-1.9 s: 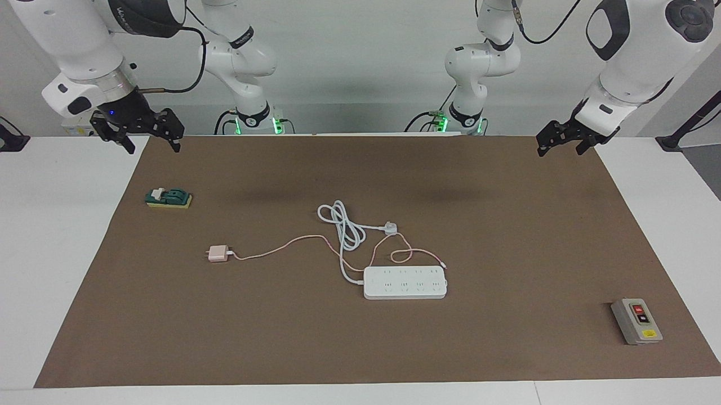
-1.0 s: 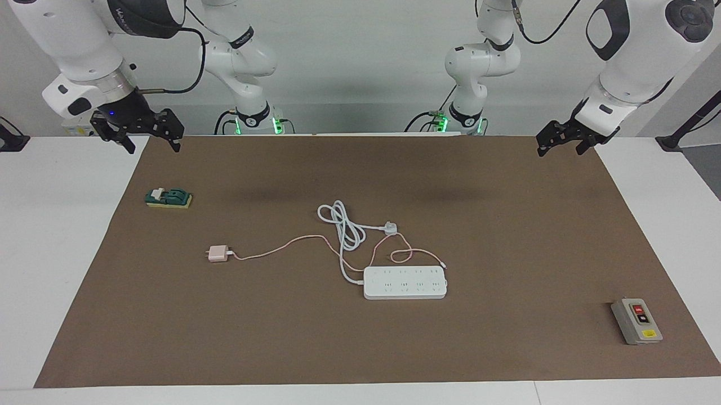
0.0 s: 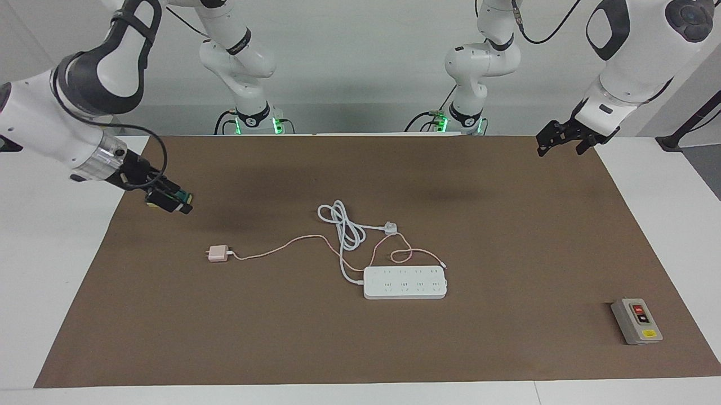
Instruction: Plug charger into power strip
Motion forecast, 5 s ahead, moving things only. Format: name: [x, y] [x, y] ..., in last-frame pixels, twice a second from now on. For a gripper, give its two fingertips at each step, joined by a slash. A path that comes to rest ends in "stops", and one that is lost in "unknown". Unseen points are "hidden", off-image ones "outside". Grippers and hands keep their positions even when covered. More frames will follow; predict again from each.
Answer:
pink charger with cable: [219, 253] [219, 253] [219, 253] [219, 253] [219, 252] [225, 249] [237, 246] [285, 230] [367, 217] [419, 211] [430, 212]
robot's left gripper: [542, 152]/[578, 151] [542, 152]/[578, 151] [542, 152]/[578, 151] [542, 152]/[578, 151] [542, 152]/[578, 151] [542, 152]/[578, 151] [542, 152]/[578, 150] [534, 150]/[565, 153] [528, 154]/[541, 166] [493, 172]/[496, 190] [462, 186]/[460, 202]
robot's right gripper: [177, 190]/[190, 208] [197, 215]/[198, 241] [211, 225]/[212, 252] [215, 234]/[215, 261] [215, 238]/[215, 263] [219, 246]/[219, 260] [232, 243]/[232, 258] [288, 224]/[289, 241] [367, 212]/[368, 229] [416, 207]/[417, 223] [426, 208]/[428, 223]

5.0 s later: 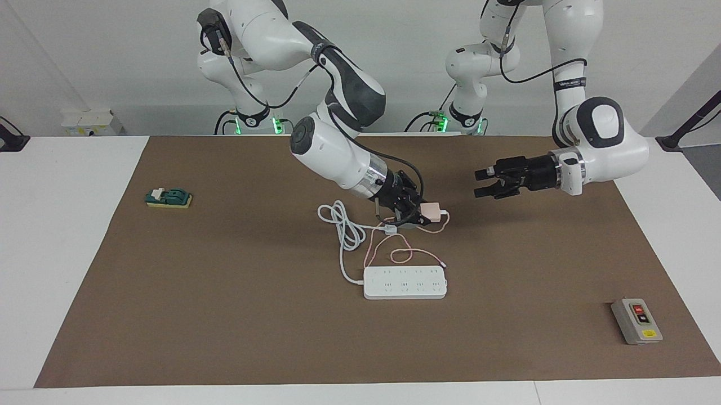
pink charger with cable: [430, 211] [431, 213] [431, 213] [433, 212] [435, 212] [459, 211] [493, 214] [490, 224] [474, 237] [469, 261] [454, 270]
robot's left gripper: [464, 184]/[462, 200] [451, 198]/[452, 216] [438, 198]/[440, 217] [427, 204]/[429, 215] [427, 206]/[428, 213] [456, 202]/[457, 209] [484, 205]/[487, 213] [493, 215]/[501, 223] [469, 236]/[479, 245] [477, 260]/[484, 269] [466, 272]/[468, 281]
robot's right gripper: [426, 208]/[428, 223] [426, 208]/[428, 223] [426, 208]/[428, 223] [426, 208]/[428, 223] [427, 207]/[429, 223] [421, 201]/[425, 231] [391, 211]/[391, 244] [302, 205]/[305, 235] [227, 187]/[253, 203] [158, 158]/[201, 156] [143, 152]/[184, 150]

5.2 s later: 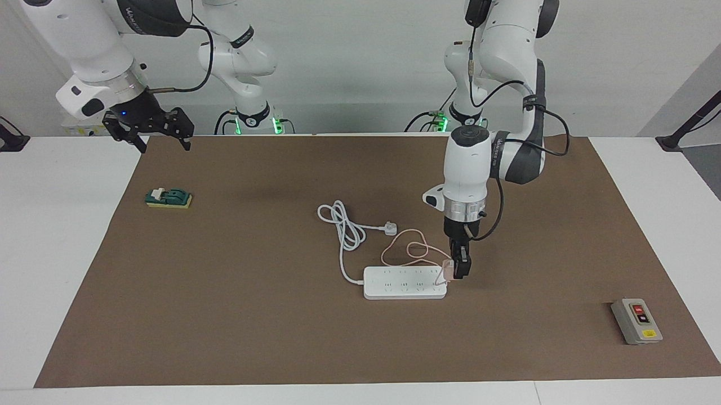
pink charger with cable: [448, 270] [426, 263] [431, 264] stops
robot's left gripper: [457, 269]/[460, 278] [431, 262]/[434, 271] [438, 261]/[442, 270] stops

